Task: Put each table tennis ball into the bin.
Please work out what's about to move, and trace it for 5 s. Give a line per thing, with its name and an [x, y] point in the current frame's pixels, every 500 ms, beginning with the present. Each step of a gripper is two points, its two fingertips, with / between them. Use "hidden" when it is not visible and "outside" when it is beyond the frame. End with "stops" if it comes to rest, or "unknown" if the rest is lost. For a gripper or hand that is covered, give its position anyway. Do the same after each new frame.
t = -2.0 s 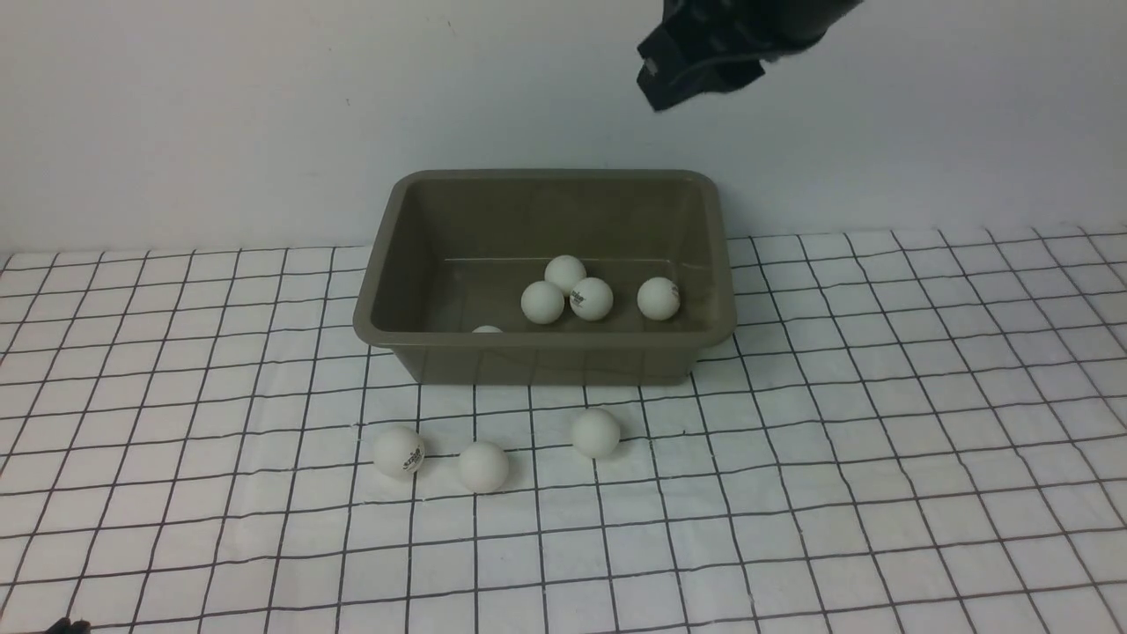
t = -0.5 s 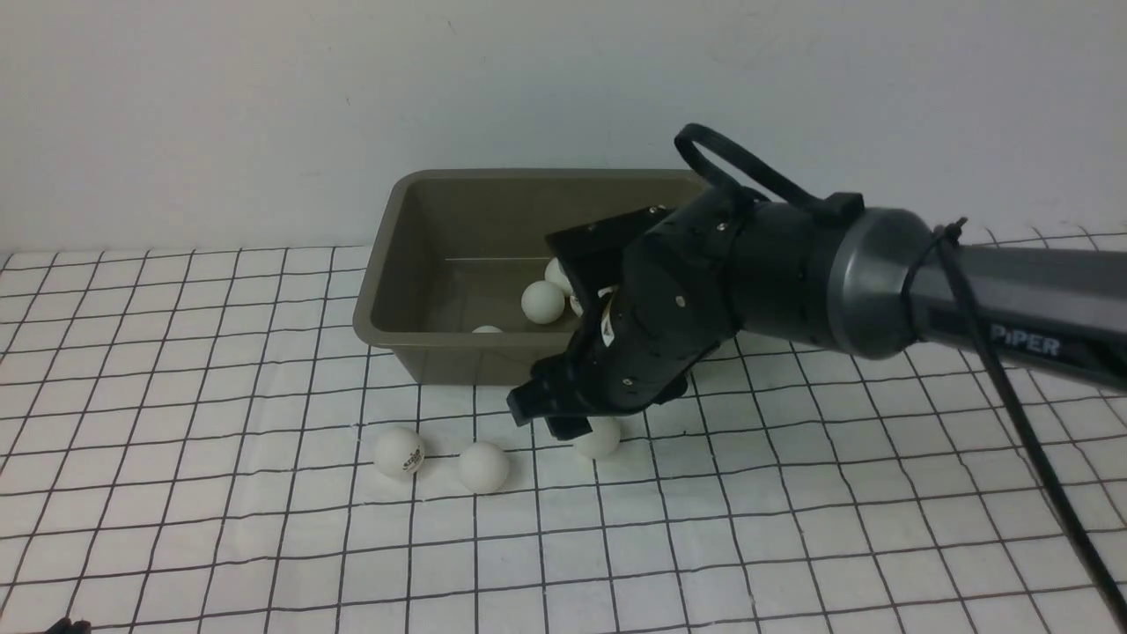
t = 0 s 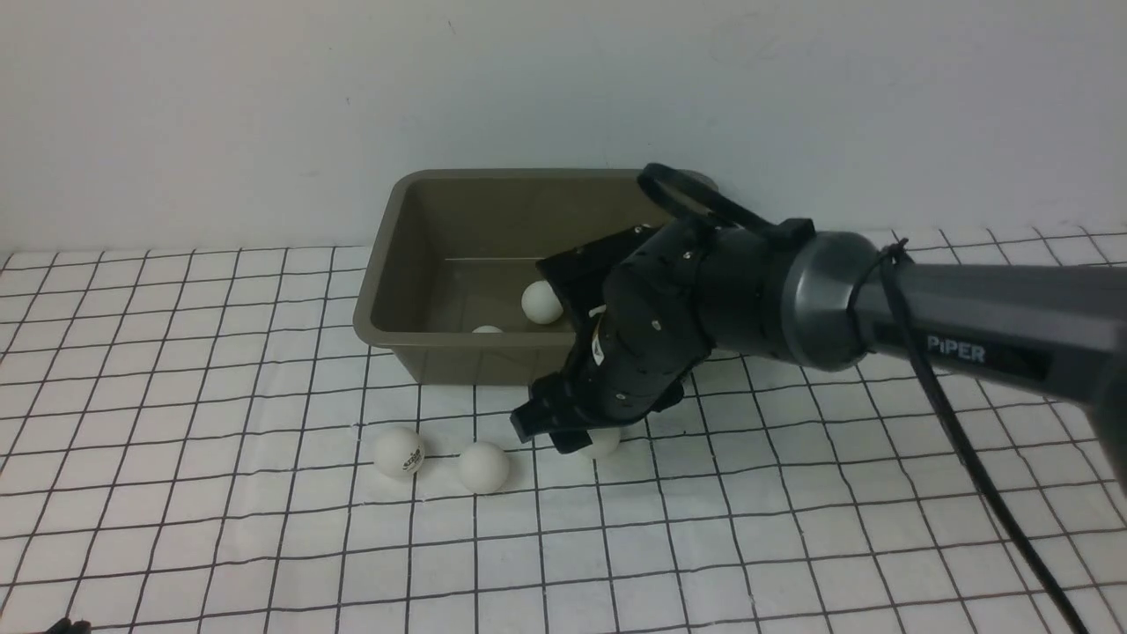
white table tennis ball: [595, 433] [595, 433] hidden hidden hidden hidden hidden hidden hidden [610, 323] [602, 326]
robot's right gripper: [560, 429]/[615, 404] [571, 442]/[624, 415] [570, 455]/[622, 427] [576, 449]/[617, 428] [592, 458]/[635, 435] [542, 321]/[588, 295] [605, 253]/[648, 235] [600, 282]/[642, 264] [603, 288]/[647, 269] [600, 270]/[652, 248] outside

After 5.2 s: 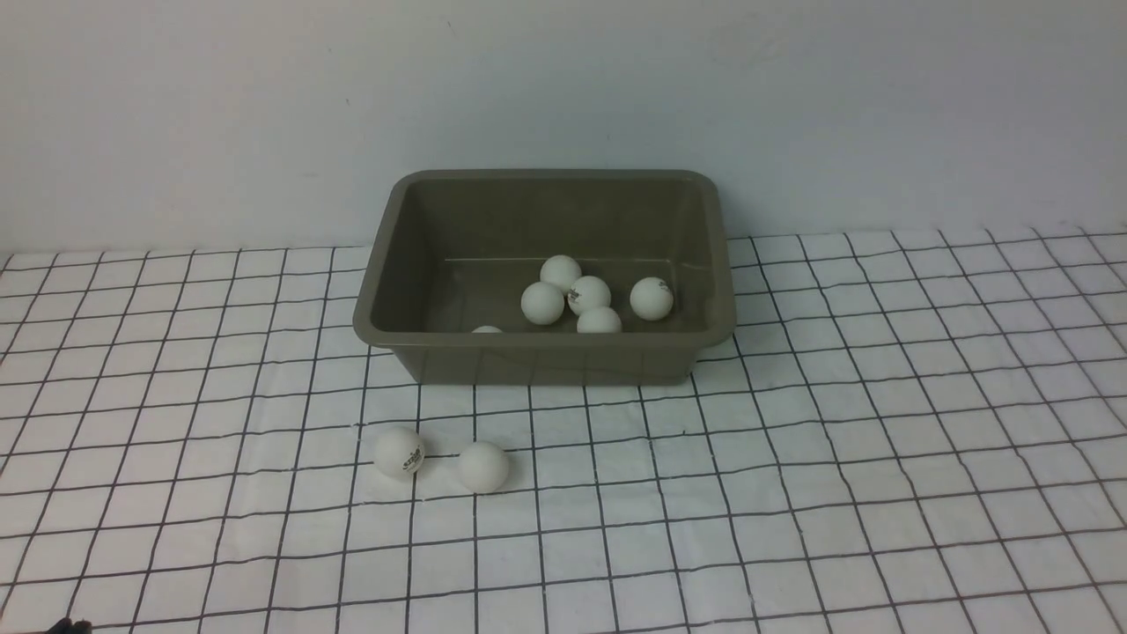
white table tennis ball: [599, 328] [578, 329] [553, 333] [538, 334] stops
robot's left gripper: outside outside [115, 594]/[115, 594] [1, 532]/[1, 532] [82, 473]/[85, 472] [204, 266]/[211, 267] [374, 360]/[393, 370] [357, 405]/[393, 416] [355, 433]/[405, 448] [353, 429]/[413, 450] [375, 415]/[434, 433]

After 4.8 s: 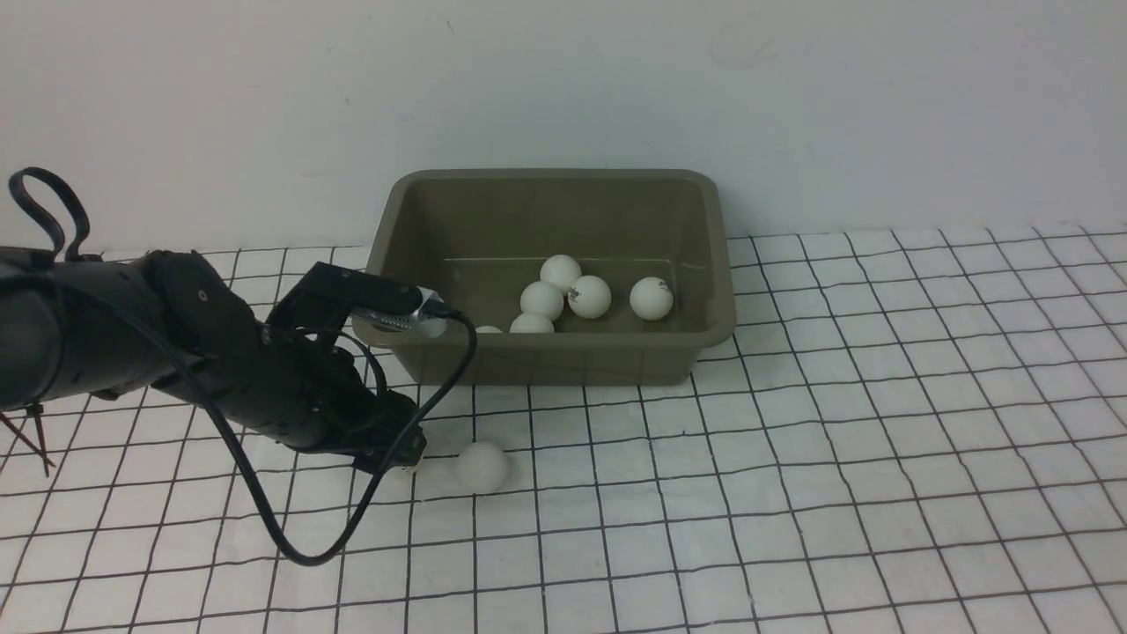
white table tennis ball: [532, 333] [532, 333] [532, 333] [532, 333] [532, 333] [533, 333] [560, 331] [610, 329] [622, 319] stops
white table tennis ball with logo: [400, 453] [400, 453] [400, 453] hidden hidden [414, 289] [440, 311] [454, 269] [452, 257] stops
robot's left gripper: [361, 428]/[420, 448] [388, 421]/[444, 438] [395, 439]/[442, 454] [391, 457]/[426, 468] [353, 387]/[392, 400] [407, 267]/[443, 278] [440, 265]/[488, 282] [411, 204]/[461, 216] [423, 430]/[472, 454] [452, 442]/[500, 469] [465, 450]/[511, 478]

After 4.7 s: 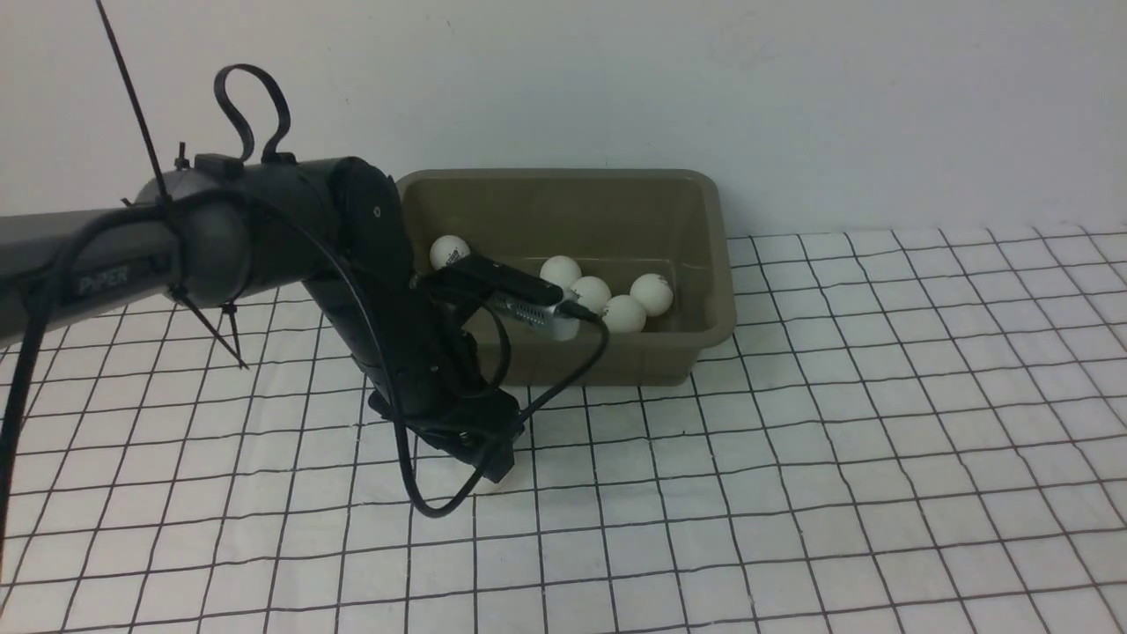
white table tennis ball: [482, 467] hidden hidden hidden hidden [499, 329] [440, 314] [446, 309] [453, 304] [449, 313] [446, 320]
robot's left gripper: [458, 442]/[505, 470] [467, 456]/[513, 485] [474, 470]/[506, 491] [472, 395]/[505, 418] [510, 232]/[543, 256] [510, 261]/[547, 291] [467, 151]/[468, 151] [380, 124]/[380, 124] outside outside outside

